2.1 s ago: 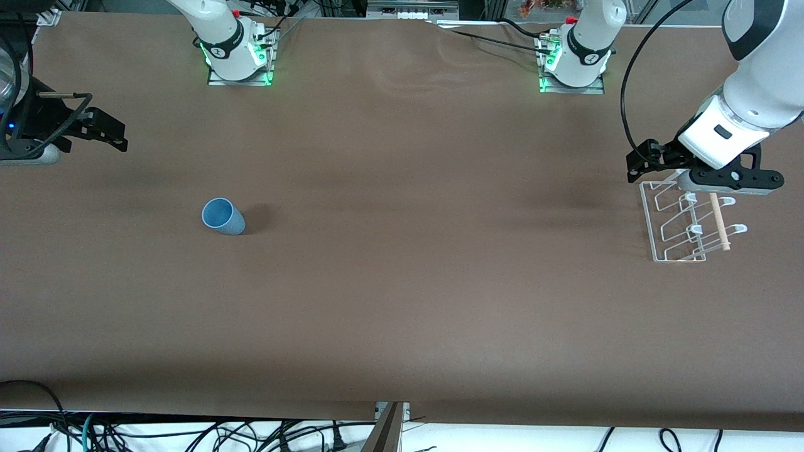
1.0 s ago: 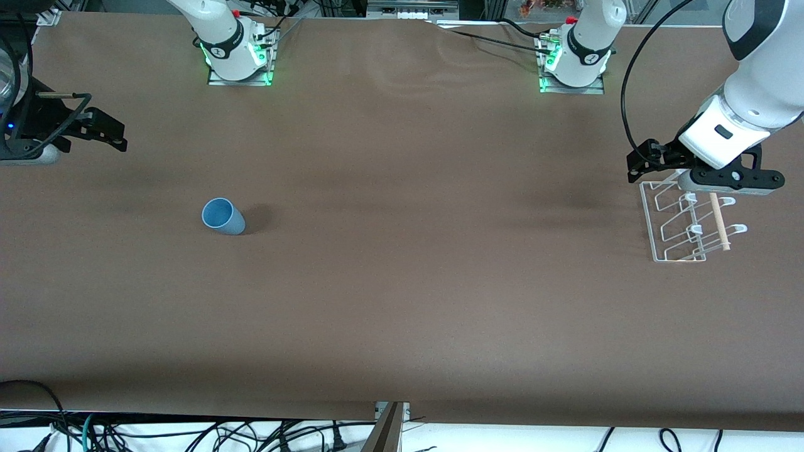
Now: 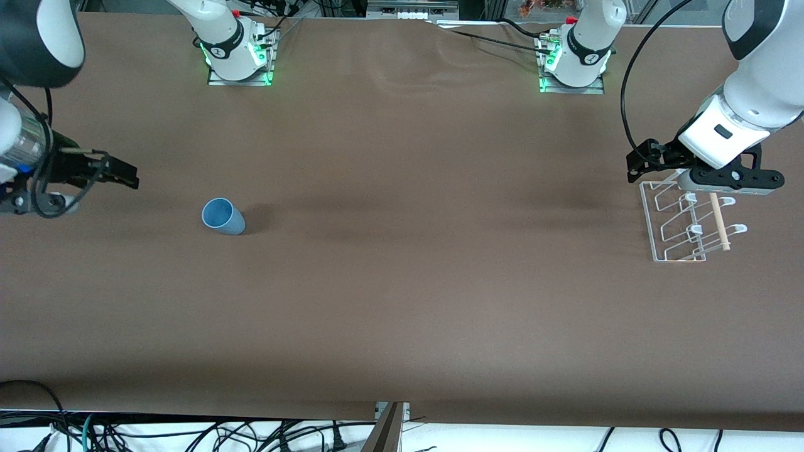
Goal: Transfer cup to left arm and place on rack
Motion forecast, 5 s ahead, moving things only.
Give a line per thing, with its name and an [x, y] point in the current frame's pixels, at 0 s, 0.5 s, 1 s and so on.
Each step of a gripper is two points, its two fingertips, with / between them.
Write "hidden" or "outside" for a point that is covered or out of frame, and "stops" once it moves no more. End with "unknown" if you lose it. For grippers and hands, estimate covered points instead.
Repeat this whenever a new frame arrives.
blue plastic cup: [224, 216] [224, 216] [224, 216] [224, 216] [224, 216] [224, 216] [223, 219] [245, 222] [275, 225] [332, 211] [390, 196]
robot's left gripper: [631, 178]/[678, 182] [630, 178]/[678, 182] [630, 178]/[678, 182] [630, 178]/[678, 182] [629, 178]/[677, 182] [627, 178]/[675, 181] [627, 178]/[675, 181] [627, 178]/[675, 181] [620, 177]/[667, 181] [576, 173]/[619, 187] [533, 173]/[561, 205]
robot's right gripper: [88, 185]/[135, 185] [120, 210]/[163, 210] [159, 222]/[195, 222] [169, 220]/[204, 220] [176, 216]/[210, 216] [186, 218]/[218, 218] [201, 219]/[209, 219] [208, 226]/[210, 226] [255, 224]/[256, 224] [323, 212]/[325, 212] [375, 198]/[376, 198]

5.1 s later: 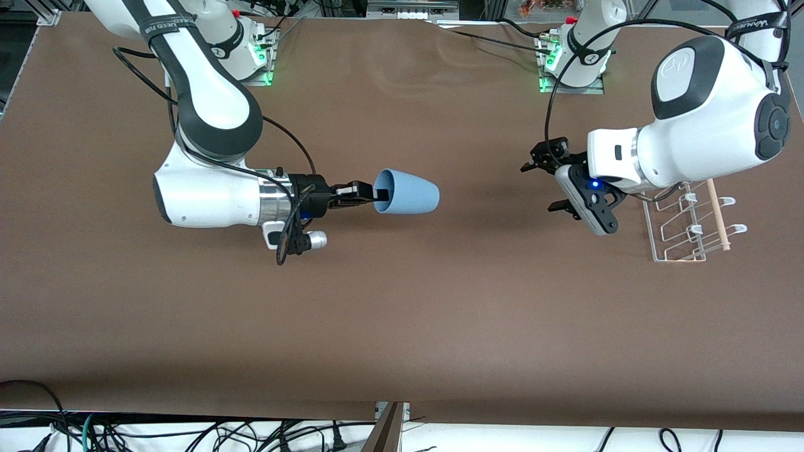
blue plastic cup: [406, 192] [423, 186] [436, 182] [435, 183] [435, 184] [443, 184] [494, 187] [539, 191] hidden hidden hidden
robot's left gripper: [525, 170]/[550, 205] [478, 165]/[496, 209] [456, 162]/[470, 208] [434, 166]/[447, 210] [434, 171]/[444, 207] [437, 170]/[447, 206] [498, 171]/[507, 206] [584, 165]/[595, 197] [647, 156]/[660, 185] [689, 156]/[712, 181] [688, 154]/[718, 173]
robot's right gripper: [385, 195]/[386, 195] [410, 187]/[411, 187] [415, 186]/[416, 185] [415, 186]/[417, 185] [411, 189]/[418, 186] [379, 199]/[398, 188] [302, 225]/[329, 211] [227, 243]/[260, 231] [109, 233]/[159, 224] [54, 195]/[112, 190] [68, 186]/[120, 183]

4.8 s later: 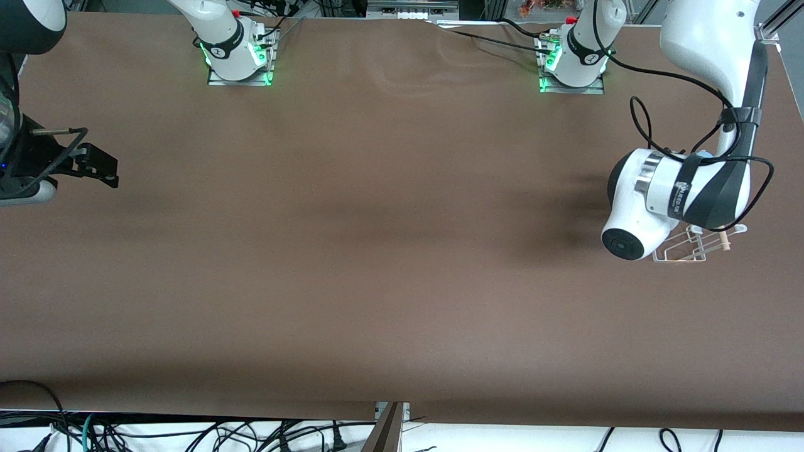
blue plastic cup: hidden [711, 169] [711, 172] [711, 176] [711, 178] hidden [672, 205] stops
robot's left gripper: [685, 154]/[712, 176] [697, 156]/[729, 173] [700, 162]/[731, 178] [701, 165]/[732, 181] [698, 165]/[732, 182] [696, 166]/[735, 185] [678, 168]/[718, 184] [649, 173]/[691, 188] [608, 189]/[653, 206] [648, 201]/[699, 210] [642, 187]/[691, 193]

